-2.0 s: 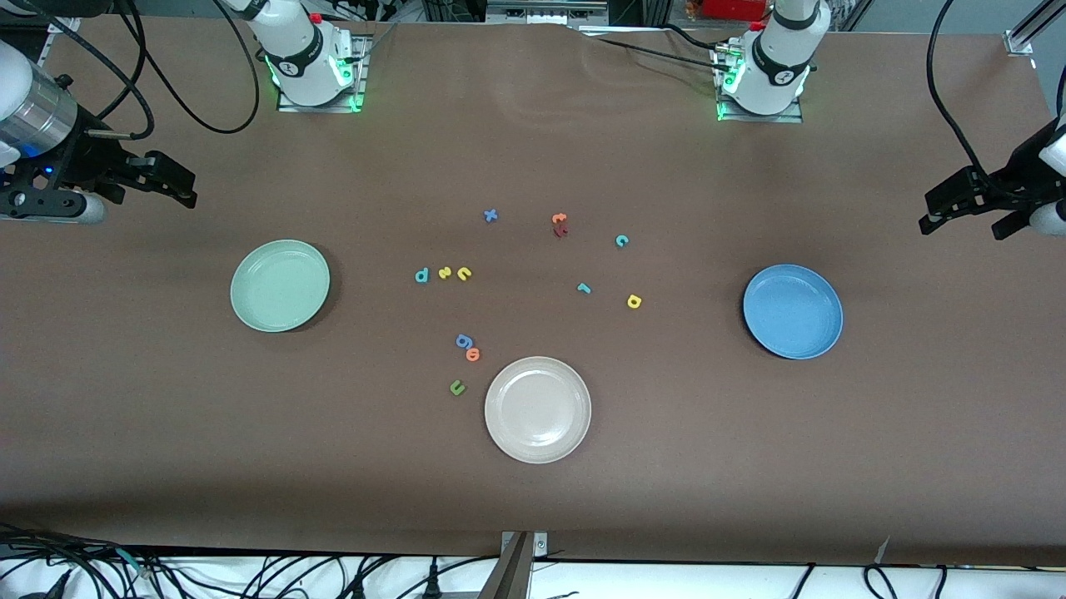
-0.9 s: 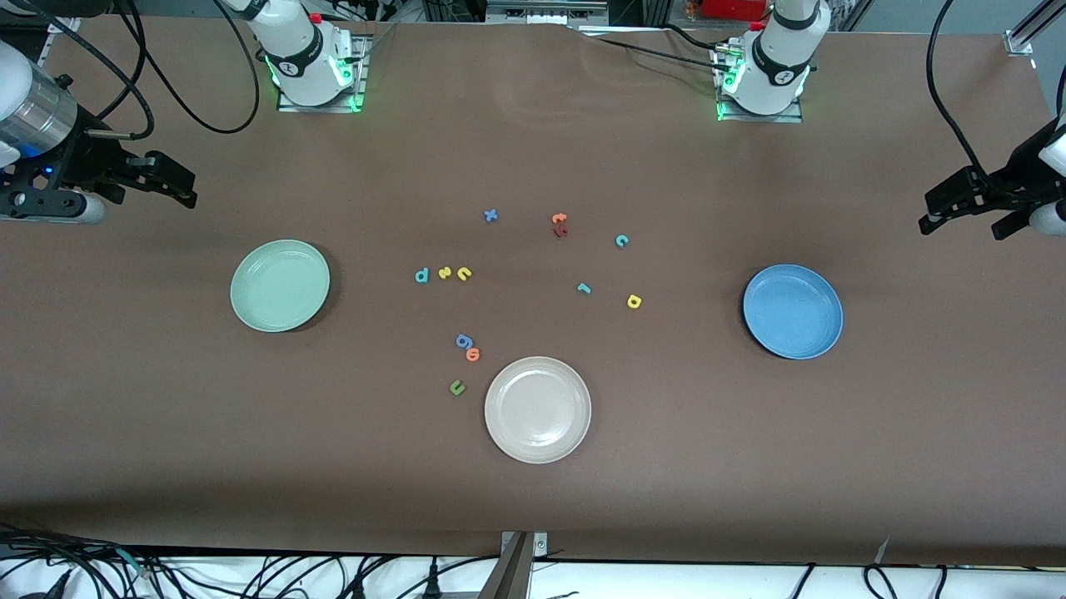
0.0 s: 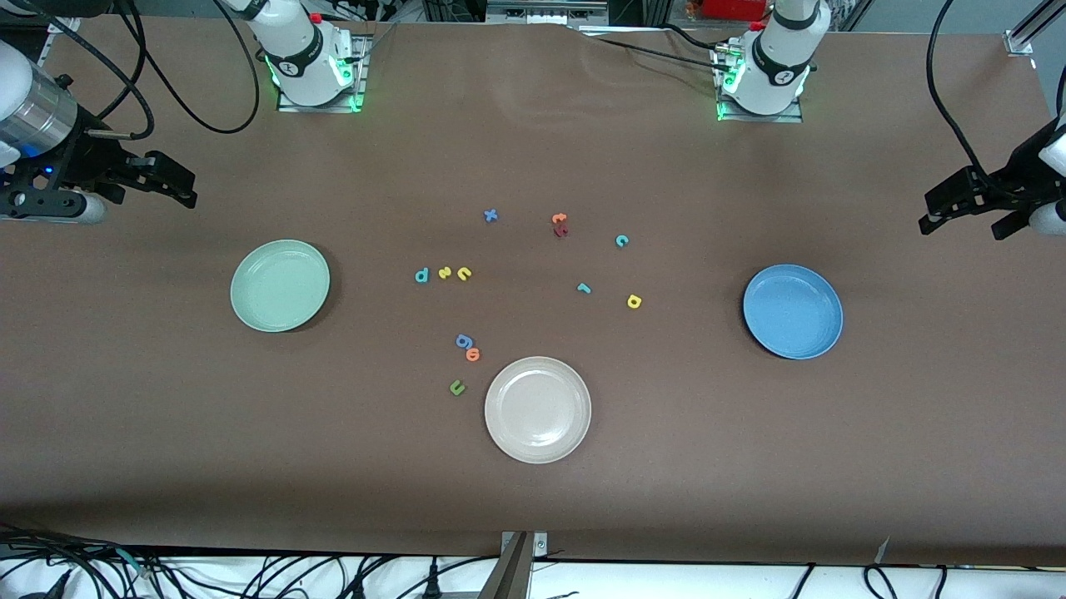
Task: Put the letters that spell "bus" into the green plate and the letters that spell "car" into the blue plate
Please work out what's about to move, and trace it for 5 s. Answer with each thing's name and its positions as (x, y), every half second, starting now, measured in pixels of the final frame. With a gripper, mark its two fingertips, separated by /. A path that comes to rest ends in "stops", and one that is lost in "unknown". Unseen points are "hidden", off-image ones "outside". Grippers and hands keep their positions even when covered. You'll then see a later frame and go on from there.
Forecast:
robot's left gripper: (923, 228)/(991, 233) (923, 228)/(991, 233) (923, 228)/(991, 233) (923, 228)/(991, 233) (919, 229)/(986, 234) (870, 256)/(929, 262) (771, 282)/(822, 294) (743, 298)/(792, 311) (696, 319)/(741, 335) (643, 305)/(681, 326) (629, 301)/(666, 317)
robot's right gripper: (127, 199)/(192, 203) (127, 199)/(192, 203) (128, 199)/(192, 203) (154, 197)/(218, 199) (263, 222)/(321, 217) (376, 249)/(425, 238) (425, 275)/(466, 256) (444, 279)/(467, 265) (452, 278)/(469, 267) (457, 277)/(467, 271) (403, 287)/(413, 279)

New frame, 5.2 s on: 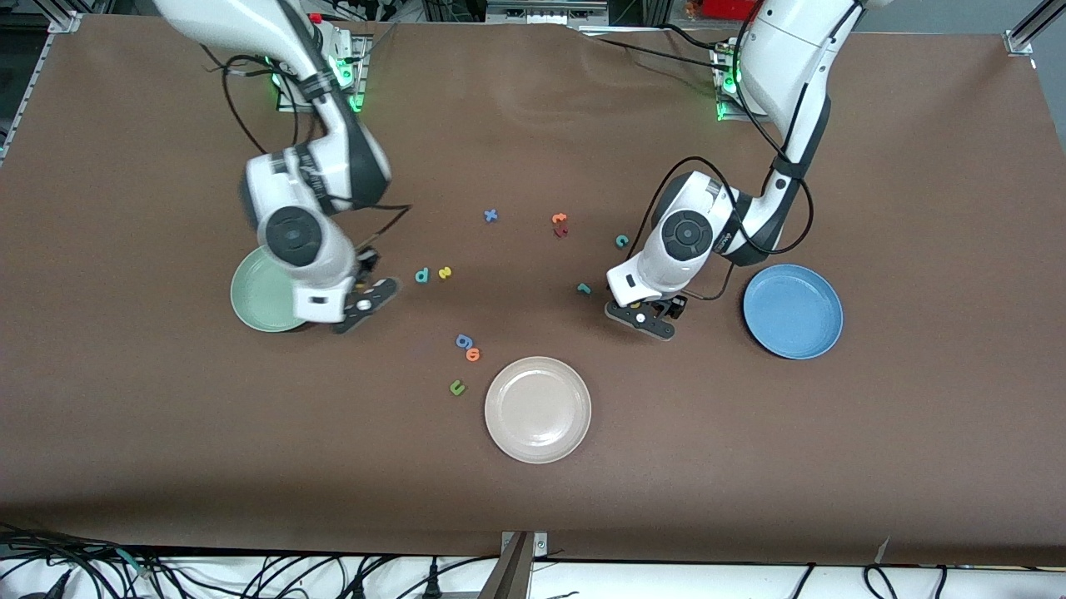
robot's left gripper: (620, 296)/(657, 312) (619, 296)/(654, 311) (626, 303)/(644, 311) (636, 309)/(647, 314) (678, 332)/(690, 337) (751, 339)/(763, 346) (790, 325)/(801, 333) (784, 311)/(804, 326) (766, 296)/(792, 312) (702, 265)/(736, 274) (667, 251)/(710, 258)
robot's right gripper: (346, 288)/(356, 280) (277, 282)/(288, 275) (272, 283)/(294, 269) (305, 282)/(346, 261) (377, 263)/(420, 261) (427, 266)/(450, 272) (433, 268)/(451, 273) (436, 273)/(451, 277) (433, 275)/(444, 279) (348, 286)/(361, 286) (260, 289)/(273, 286)

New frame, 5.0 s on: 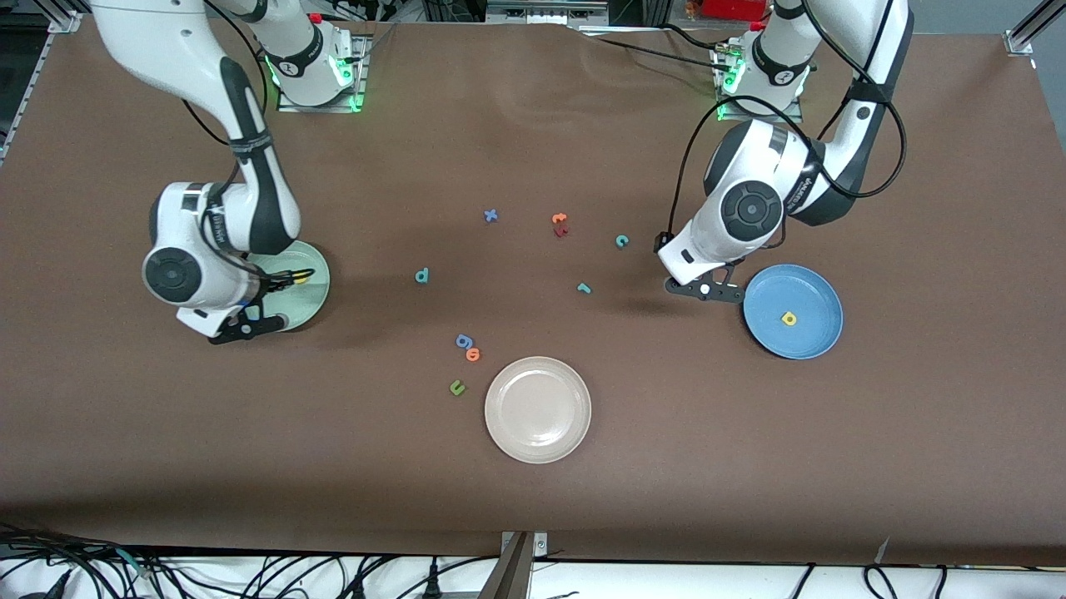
teal letter b: (423, 275) (423, 275) hidden hidden hidden hidden hidden hidden hidden hidden (278, 278)
robot's left gripper: (668, 252)/(711, 258) (654, 242)/(696, 251) (627, 225)/(669, 240) (614, 224)/(653, 240) (614, 224)/(651, 240) (612, 228)/(645, 245) (610, 231)/(642, 249) (609, 232)/(634, 247) (612, 236)/(629, 246) (616, 239)/(625, 245) (663, 261)/(673, 268)
robot's right gripper: (264, 289)/(277, 286) (256, 292)/(290, 282) (313, 282)/(357, 273) (389, 277)/(426, 278) (410, 275)/(435, 276) (410, 272)/(432, 273) (411, 277)/(422, 278) (342, 277)/(355, 276) (269, 268)/(281, 266) (256, 272)/(289, 263) (241, 269)/(288, 254)

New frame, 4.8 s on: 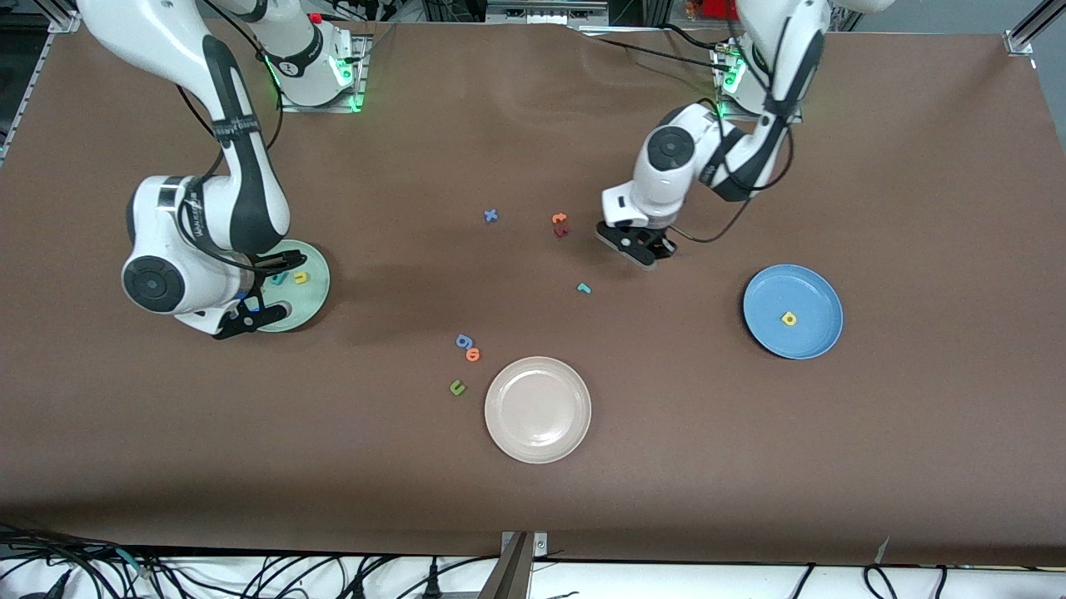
robot's left gripper: (634, 249)/(643, 256) (716, 280)/(726, 287) (766, 290)/(777, 297) (772, 300)/(786, 307) (750, 300)/(779, 317) (668, 291)/(698, 302) (620, 292)/(646, 279) (602, 299)/(618, 276) (576, 299)/(590, 276) stops
robot's right gripper: (248, 275)/(292, 261) (221, 248)/(274, 232) (216, 235)/(274, 222) (187, 220)/(247, 213) (104, 187)/(170, 187) (106, 188)/(171, 188) (105, 195)/(169, 196) stops

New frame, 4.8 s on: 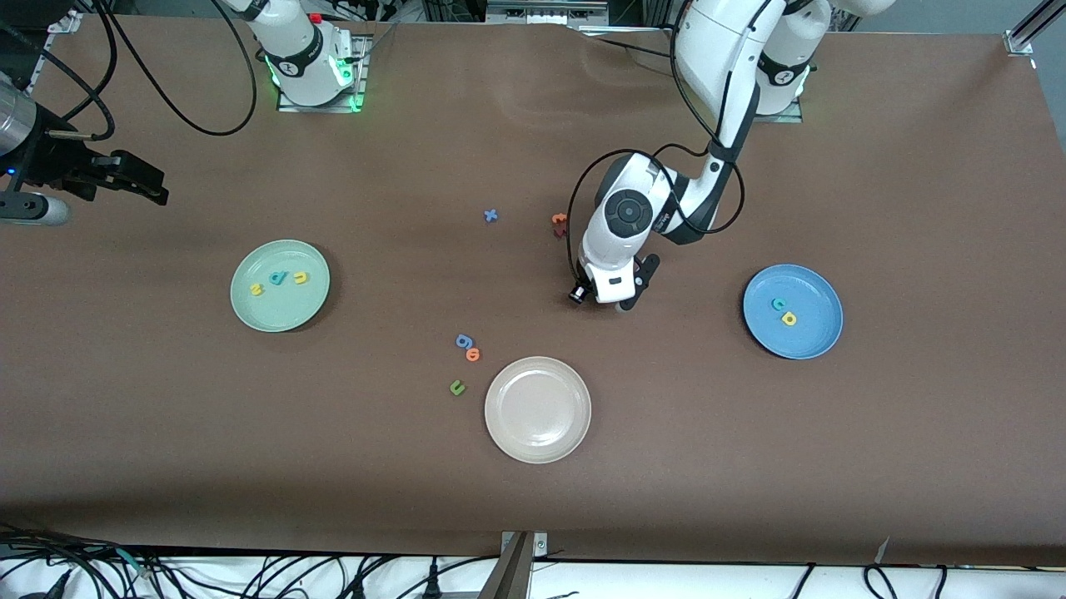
robot's left gripper: (576, 296)/(589, 276) (580, 291)/(585, 285) (607, 302)/(613, 298) (699, 317)/(708, 316) (761, 316)/(769, 319) (762, 300)/(770, 304) (758, 304)/(782, 314) (789, 299)/(840, 318) (827, 274)/(888, 296) (863, 277)/(929, 292) (883, 259)/(946, 272)

